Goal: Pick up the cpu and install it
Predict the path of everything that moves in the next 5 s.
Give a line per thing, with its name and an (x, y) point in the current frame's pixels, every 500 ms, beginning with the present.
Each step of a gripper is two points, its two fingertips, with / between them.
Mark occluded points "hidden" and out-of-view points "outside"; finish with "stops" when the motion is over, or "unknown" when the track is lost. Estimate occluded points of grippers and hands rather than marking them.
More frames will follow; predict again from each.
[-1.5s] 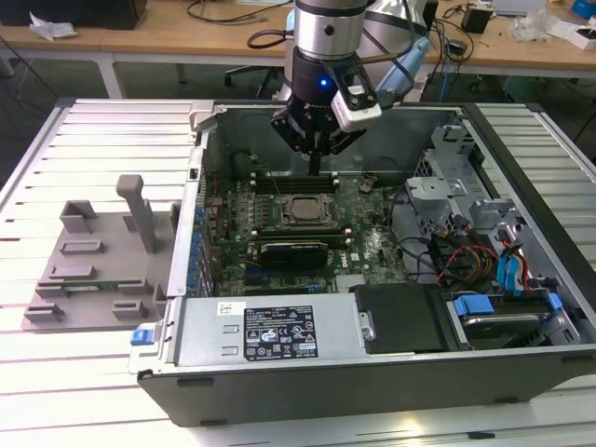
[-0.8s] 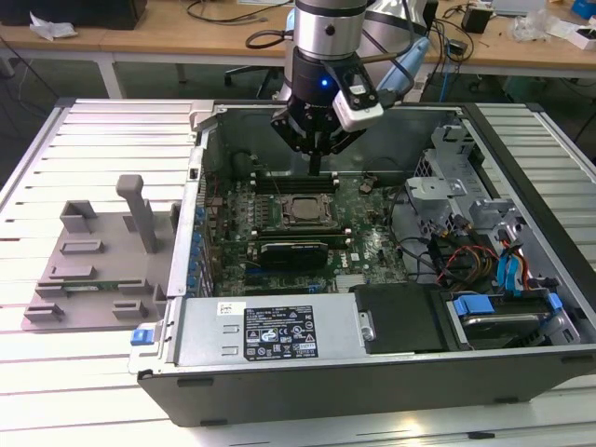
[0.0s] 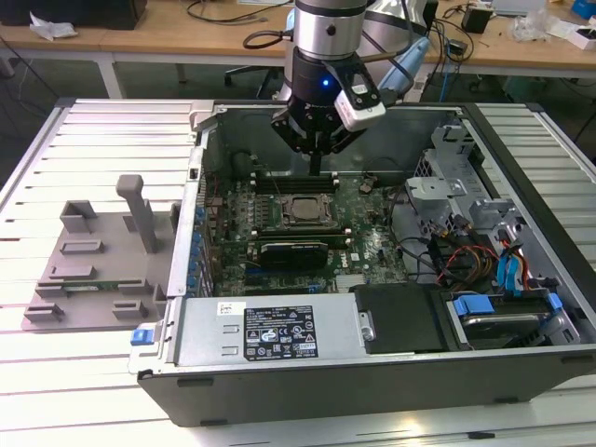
gripper: (313, 174)/(313, 174) (313, 171)/(313, 171) (313, 170)/(312, 170) (313, 170)/(312, 170) (290, 171)/(290, 171) (283, 171)/(283, 171) (279, 171)/(278, 171) (274, 171)/(274, 171) (271, 171)/(270, 171) (267, 172)/(266, 172) (263, 172)/(263, 172)

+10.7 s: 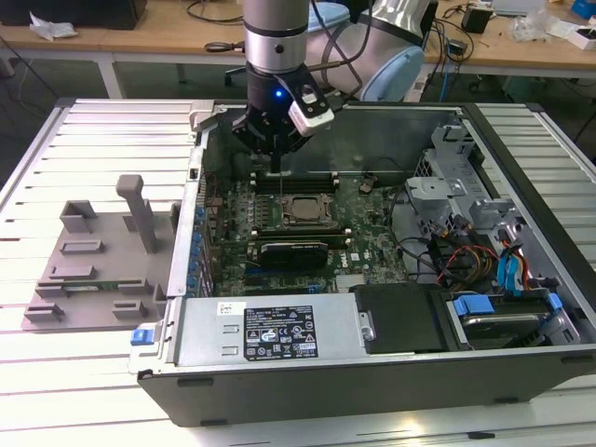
metal CPU socket lever: (281, 184) (287, 185) (298, 187) stops
gripper: (275, 172)/(275, 172) (279, 172)/(279, 172) (284, 172)/(284, 172) (286, 173)/(285, 173) (286, 173)/(286, 173) (286, 174)/(286, 174) (286, 177)/(285, 177) (288, 182)/(287, 182) (289, 185)/(289, 185) (292, 187)/(292, 187) (296, 189)/(296, 189)

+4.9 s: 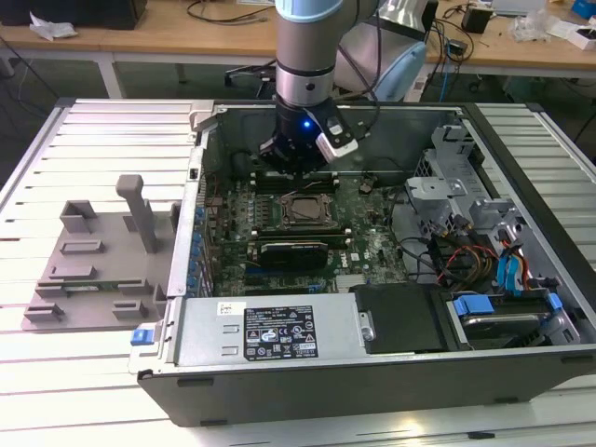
gripper: (296, 188)/(295, 188) (299, 190)/(299, 190) (304, 192)/(303, 192) (307, 194)/(306, 194) (308, 194)/(308, 194) (310, 194)/(309, 194) (312, 194)/(312, 194) stops

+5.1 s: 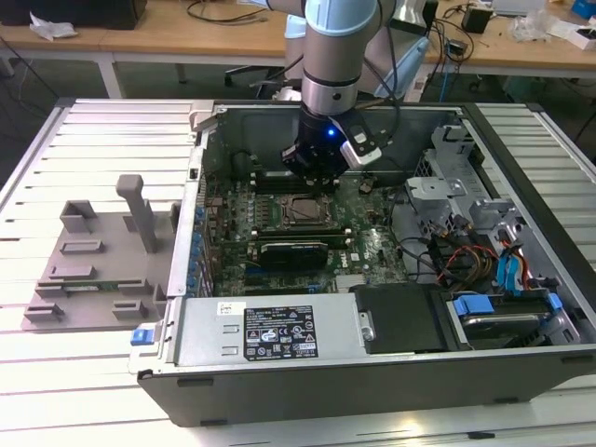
gripper: (315, 194)/(315, 194) (315, 196)/(315, 196) (315, 194)/(314, 194) (315, 192)/(315, 192) (316, 191)/(316, 191) (317, 197)/(317, 197) (318, 205)/(318, 205) (319, 207)/(319, 207) (320, 200)/(320, 200) (321, 196)/(320, 196) (321, 191)/(321, 191)

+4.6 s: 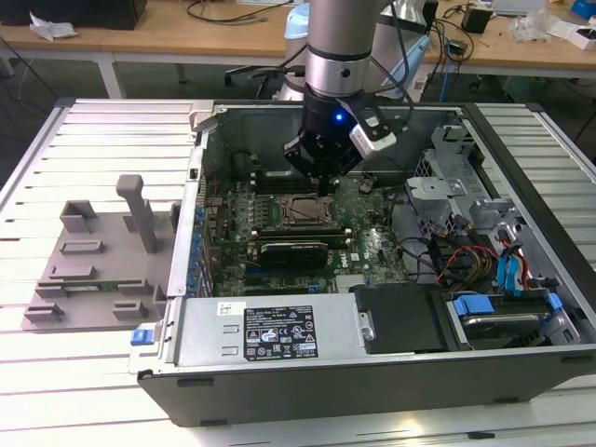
gripper: (321, 195)/(320, 195) (321, 191)/(321, 191) (322, 187)/(322, 187) (323, 182)/(322, 182) (323, 181)/(322, 181) (323, 181)/(322, 181) (323, 182)/(323, 182) (324, 186)/(323, 186) (325, 194)/(325, 195) (325, 198)/(324, 198) (324, 200)/(324, 200)

